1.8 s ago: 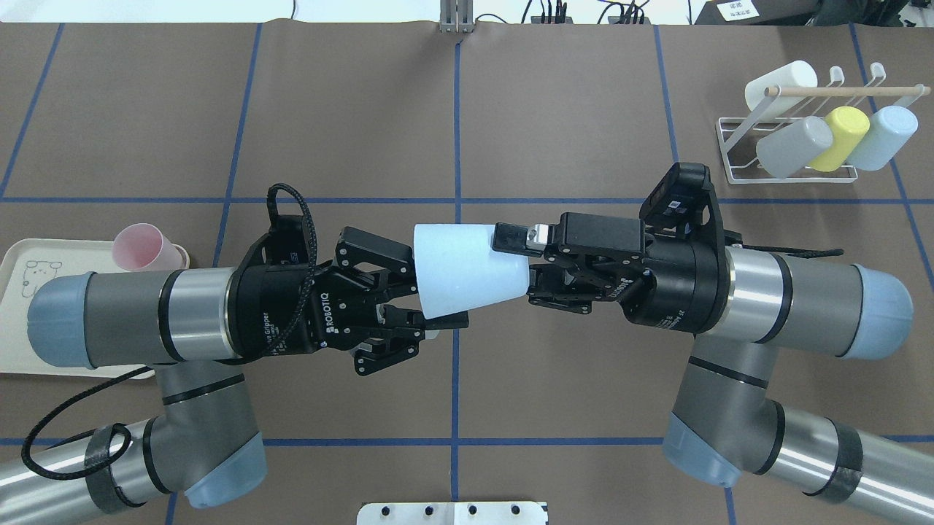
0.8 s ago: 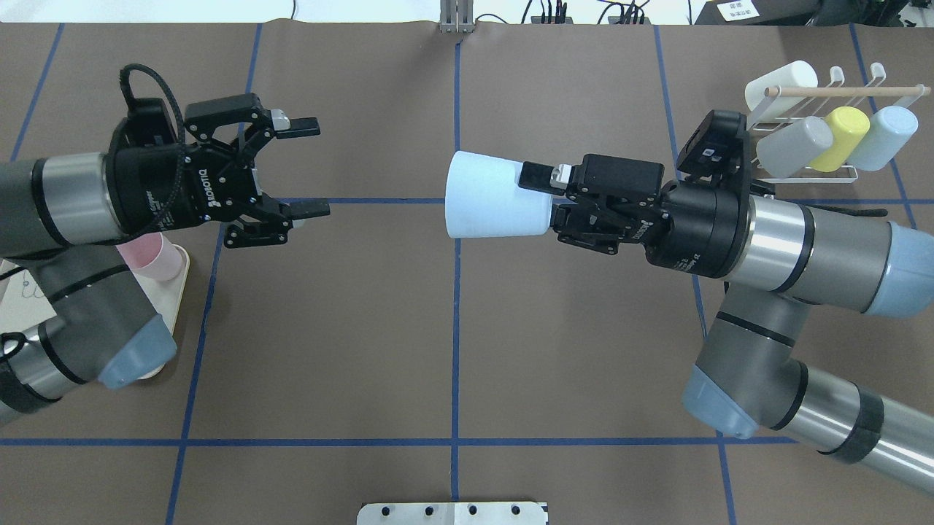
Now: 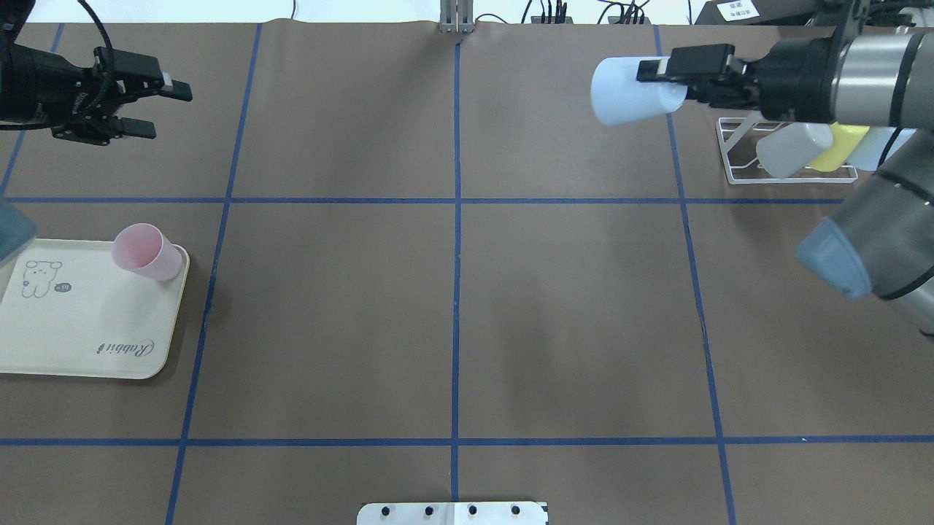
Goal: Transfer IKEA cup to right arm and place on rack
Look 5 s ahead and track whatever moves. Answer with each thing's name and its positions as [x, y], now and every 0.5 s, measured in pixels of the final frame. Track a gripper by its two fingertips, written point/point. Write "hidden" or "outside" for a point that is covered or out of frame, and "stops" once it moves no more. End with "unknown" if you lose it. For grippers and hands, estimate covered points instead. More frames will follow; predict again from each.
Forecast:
light blue cup: [636, 89] [746, 49] [816, 23] [843, 25] [867, 28] [864, 44] [861, 51] [859, 56] [853, 67] [836, 83] [826, 92]
robot's left gripper: [161, 130]/[193, 95] [100, 136]/[147, 116] [67, 173]/[118, 157] [63, 180]/[115, 164] [63, 178]/[115, 162] [63, 179]/[115, 163] [64, 179]/[116, 163] [64, 178]/[116, 162] [63, 180]/[115, 163] [56, 185]/[109, 169] [59, 218]/[113, 205]
robot's right gripper: [633, 78]/[656, 94] [742, 35]/[778, 39] [809, 7]/[851, 4] outside [855, 14]/[895, 13] [852, 29]/[891, 28] [850, 37]/[888, 37] [847, 44]/[886, 44] [842, 53]/[880, 53] [833, 64]/[871, 63] [821, 63]/[872, 62]

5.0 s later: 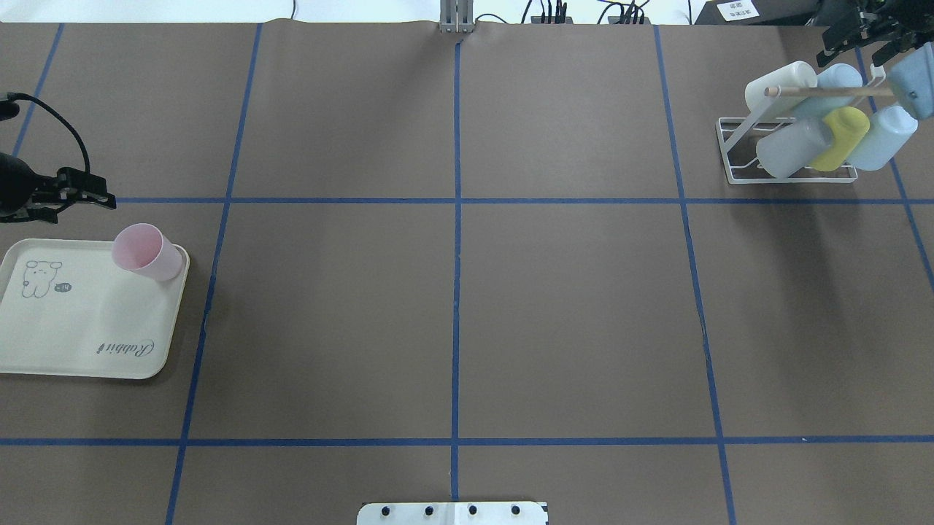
pink cup: [147, 252] [147, 252] [148, 254] [149, 256] [151, 252] [176, 219] [291, 211] [357, 198] [408, 233] [444, 228] [457, 237]
robot's left gripper: [59, 217]/[113, 204] [80, 243]/[132, 233] [95, 256]/[137, 249] [114, 262]/[135, 259] [126, 254]/[128, 254] [150, 227]/[152, 226] [270, 226]/[271, 224] [336, 218]/[337, 216] [392, 259]/[392, 258] [431, 263]/[430, 261] [440, 265]/[440, 263]
robot's right gripper: [821, 63]/[872, 63] [807, 43]/[858, 43] [795, 24]/[844, 26] [792, 15]/[842, 21] [774, 29]/[825, 39] [687, 74]/[740, 89] [585, 133]/[641, 161] [546, 156]/[582, 196] [550, 182]/[567, 217] [525, 228]/[531, 254] [502, 249]/[502, 273]

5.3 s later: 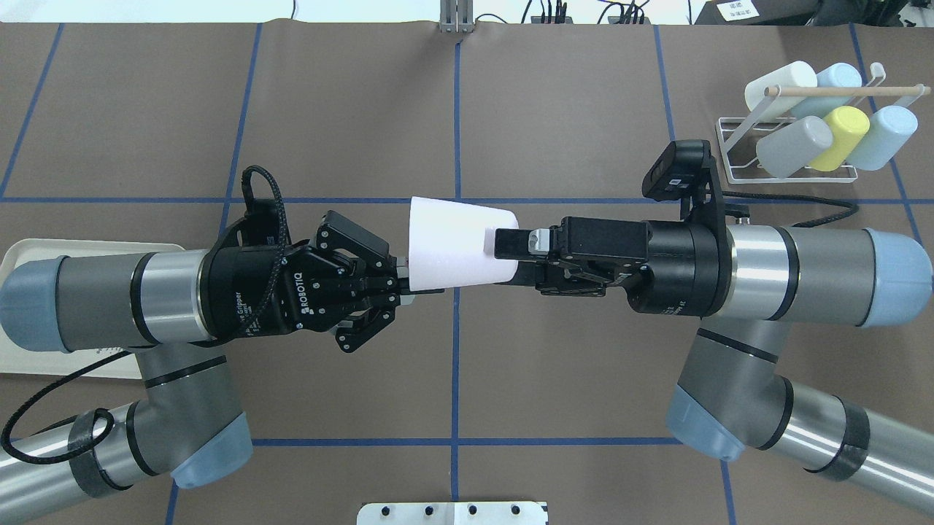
pink cup: [461, 244] [466, 254] [467, 256] [466, 255] [495, 206] [539, 135] [609, 71] [765, 25] [871, 5] [895, 10] [897, 37]
robot's left gripper: [445, 278]/[445, 275] [450, 290]/[450, 288] [451, 292]/[451, 290] [448, 295]/[447, 283] [397, 280]/[384, 205] [310, 232]/[307, 177] [242, 187]/[268, 150] [170, 167]/[215, 146] [132, 178]/[182, 165] [120, 185]/[171, 173] [118, 187]/[169, 175]
robot's right gripper: [495, 245]/[494, 270] [491, 233]/[488, 261] [479, 240]/[477, 267] [470, 248]/[469, 269] [486, 207]/[486, 230] [539, 112]/[556, 134] [639, 46]/[672, 60] [798, 2]/[838, 7] outside [890, 15]/[929, 12] [886, 34]/[924, 31]

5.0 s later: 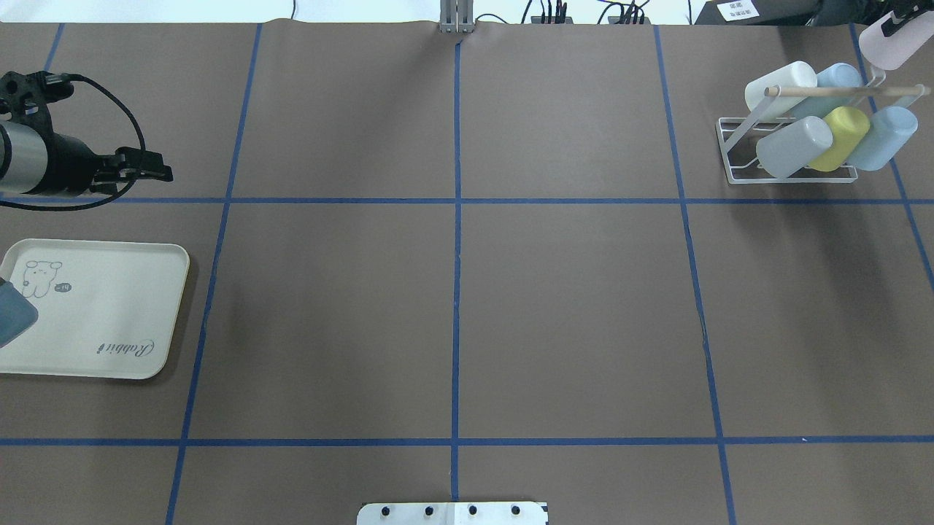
pink cup: [897, 36] [894, 46] [891, 59] [888, 73] [878, 86] [874, 87] stops
robot's left gripper: [118, 187]/[169, 175] [119, 187]/[170, 176] [119, 188]/[171, 176] [120, 188]/[171, 176] [112, 181]/[164, 171] [38, 179]/[98, 181] outside outside outside outside outside
robot's right gripper: [886, 33]/[924, 31] [882, 42]/[920, 40] [884, 54]/[921, 52] [874, 73]/[909, 71] [867, 77]/[914, 75] [874, 53]/[924, 50] [913, 89]/outside outside outside outside outside

